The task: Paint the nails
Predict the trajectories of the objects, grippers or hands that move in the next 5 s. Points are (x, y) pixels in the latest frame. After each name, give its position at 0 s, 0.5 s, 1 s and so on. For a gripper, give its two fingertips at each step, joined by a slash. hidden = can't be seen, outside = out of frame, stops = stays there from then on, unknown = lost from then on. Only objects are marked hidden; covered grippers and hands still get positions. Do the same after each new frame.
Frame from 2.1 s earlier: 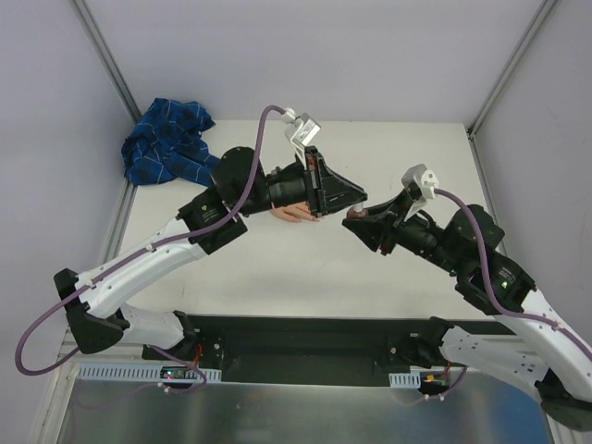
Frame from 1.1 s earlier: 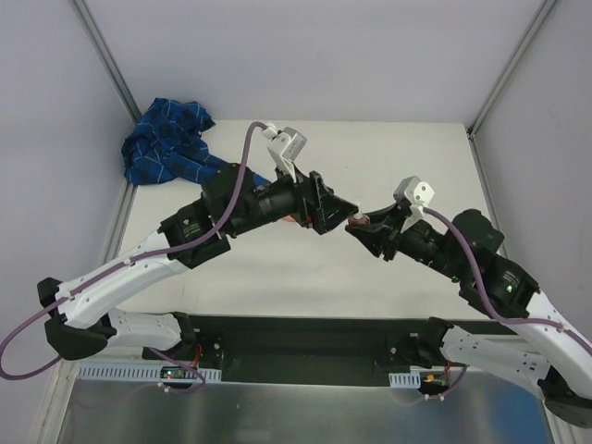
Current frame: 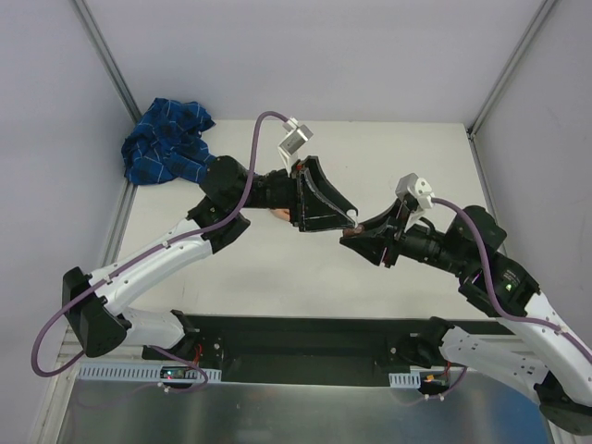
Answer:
pink nail polish bottle: (353, 232) (355, 217) (358, 198) hidden (357, 228) (351, 226) stops
white polish cap with brush: (352, 218) hidden hidden (357, 204) (354, 215) (346, 212) (346, 212) (345, 211) (344, 208) stops
robot's left gripper: (358, 211)/(355, 220) (367, 187)/(368, 188) (356, 174)/(363, 176) (343, 195)/(360, 221) (342, 200)/(352, 219) (342, 212)/(351, 226) (342, 203)/(349, 213) (347, 207)/(352, 214) (348, 205)/(350, 207) (346, 201)/(348, 203) (346, 200)/(348, 202)
robot's right gripper: (342, 236)/(345, 230) (348, 209)/(353, 204) (348, 196)/(355, 191) (348, 221)/(353, 214) (348, 233)/(352, 226) (342, 230)/(346, 223) stops

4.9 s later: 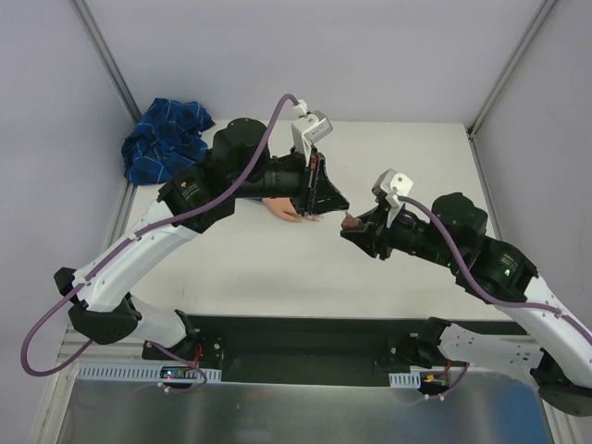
pink nail polish bottle: (352, 225) (354, 225) (368, 224) (381, 223) (384, 215) (387, 208) stops
robot's left gripper: (346, 200)/(348, 202) (340, 193)/(343, 195) (306, 191)/(308, 193) (290, 203)/(292, 203) (296, 203)/(298, 203) (292, 210)/(294, 210) stops
robot's right gripper: (343, 230)/(347, 223) (344, 230)/(348, 223) (358, 231)/(363, 224) (373, 226)/(379, 222) (380, 209)/(387, 206) (382, 210)/(388, 207) (381, 210)/(387, 206) stops

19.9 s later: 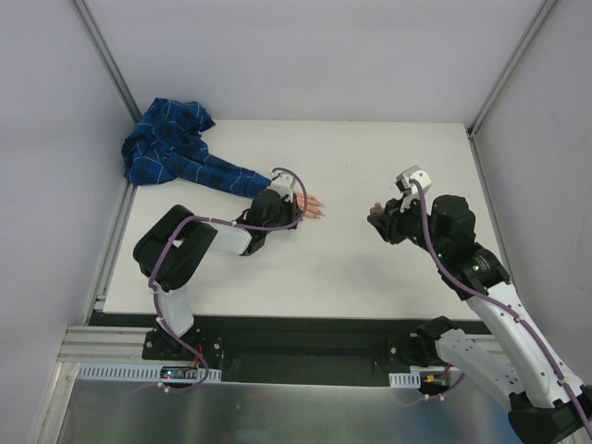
pink nail polish bottle: (377, 210) (377, 210) (377, 210) (377, 210) (376, 221) (369, 235) stops
white polish cap with brush: hidden hidden hidden hidden (293, 223) (318, 203) (342, 204) (356, 209) (358, 212) (360, 215) (361, 219)
robot's left gripper: (300, 211)/(302, 212) (293, 210)/(295, 210) (293, 209)/(295, 210) (293, 205)/(296, 206) (291, 217)/(293, 218) (318, 194)/(318, 195) (345, 200)/(345, 202) (358, 204)/(358, 205) (360, 204)/(360, 206) (362, 208)/(362, 209) (363, 212)/(363, 213)
robot's right gripper: (370, 216)/(376, 213) (370, 216)/(376, 213) (370, 216)/(376, 213) (370, 216)/(376, 213) (370, 226)/(376, 222) (359, 241)/(363, 236) (355, 247)/(358, 241) stops

